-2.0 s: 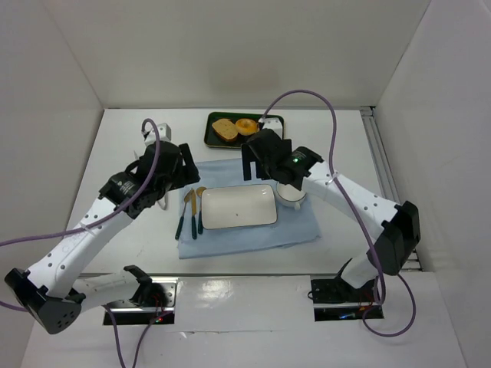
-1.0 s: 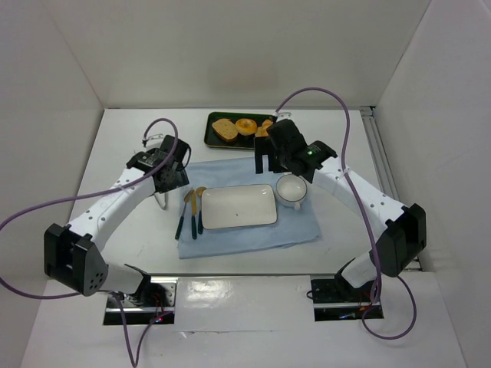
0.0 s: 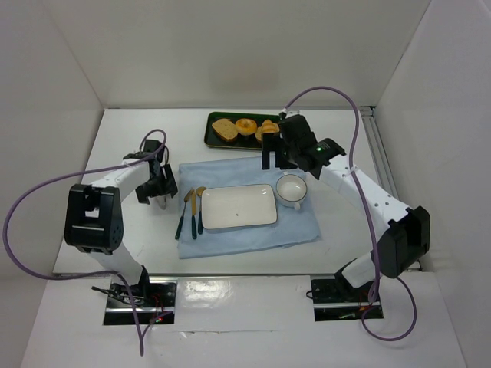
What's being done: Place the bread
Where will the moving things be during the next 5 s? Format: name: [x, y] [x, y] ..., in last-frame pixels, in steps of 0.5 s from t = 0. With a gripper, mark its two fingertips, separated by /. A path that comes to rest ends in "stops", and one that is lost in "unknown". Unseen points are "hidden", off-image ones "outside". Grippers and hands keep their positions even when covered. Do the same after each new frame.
metal tongs: [157, 176] [157, 175] [158, 175] [165, 168] [200, 136] [242, 131] [259, 139] stops
robot's left gripper: [150, 202]/[170, 196] [152, 196]/[172, 190] [154, 189]/[167, 184] [154, 185]/[165, 181] [186, 135]/[199, 132] [230, 142]/[243, 143] [249, 145]/[262, 148] [249, 148]/[261, 150] [248, 147]/[260, 149] [250, 141]/[263, 142] [249, 147]/[261, 148]
robot's right gripper: [264, 163]/[291, 161] [274, 154]/[302, 154] [275, 154]/[303, 154] [274, 154]/[302, 155] [272, 157]/[299, 157] [282, 160]/[309, 161] [295, 154]/[324, 158] [298, 152]/[327, 157] [299, 152]/[327, 157] [299, 156]/[326, 161] [301, 156]/[329, 162]

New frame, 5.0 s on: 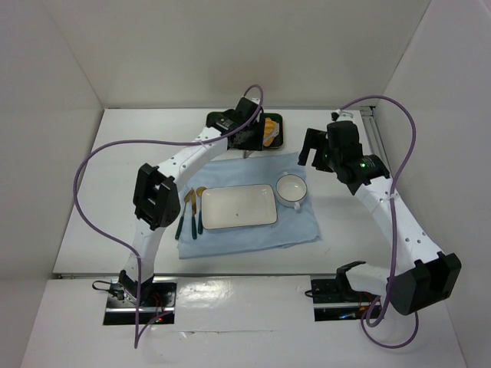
metal tongs: [260, 137] [255, 142] [252, 151] [257, 145] [260, 142] [257, 147] [256, 147] [249, 145] [240, 165] [230, 199] [227, 219]
striped croissant: [268, 132] [268, 130] [268, 130] [268, 130] [269, 130] [269, 129] [268, 129] [263, 125] [263, 141] [258, 172] [253, 195]
robot's left gripper: [249, 147]/[261, 148] [251, 153]/[257, 154] [244, 161]/[256, 162] [248, 154]/[261, 155] [250, 153]/[263, 154] [249, 159]/[259, 160] [248, 159]/[257, 159] [242, 153]/[250, 154] [229, 177]/[237, 179] [220, 209]/[229, 211] [214, 233]/[223, 235]
robot's right gripper: [301, 156]/[329, 162] [301, 159]/[328, 165] [300, 163]/[327, 170] [299, 164]/[325, 171] [300, 163]/[326, 170] [300, 165]/[326, 172] [299, 164]/[325, 172] [296, 164]/[321, 171] [294, 143]/[320, 151] [288, 114]/[312, 123] [293, 110]/[318, 120]

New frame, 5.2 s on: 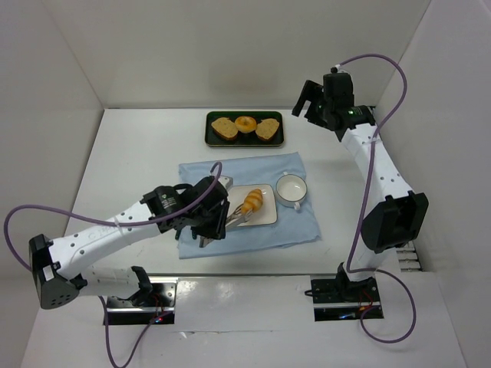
metal tongs: [226, 225] [234, 227] [225, 220] [199, 202] [173, 185] [158, 178] [155, 181] [153, 182] [154, 176] stops
striped croissant: [252, 202] [259, 207] stops
robot's left gripper: [216, 233]/[224, 235] [223, 236]/[235, 239] [216, 235]/[229, 239] [200, 218]/[214, 220] [173, 197]/[185, 194] [152, 188]/[163, 183] [152, 193]/[163, 189] [147, 196]/[157, 192] [145, 191]/[162, 184] [145, 190]/[164, 182] [142, 159]/[165, 150]
robot's right gripper: [294, 110]/[319, 120] [297, 112]/[321, 122] [295, 112]/[318, 122] [297, 124]/[320, 134] [295, 136]/[320, 144] [293, 140]/[317, 148] [294, 141]/[318, 148] [292, 141]/[317, 149] [292, 141]/[317, 149] [292, 144]/[316, 152] [288, 146]/[313, 155]

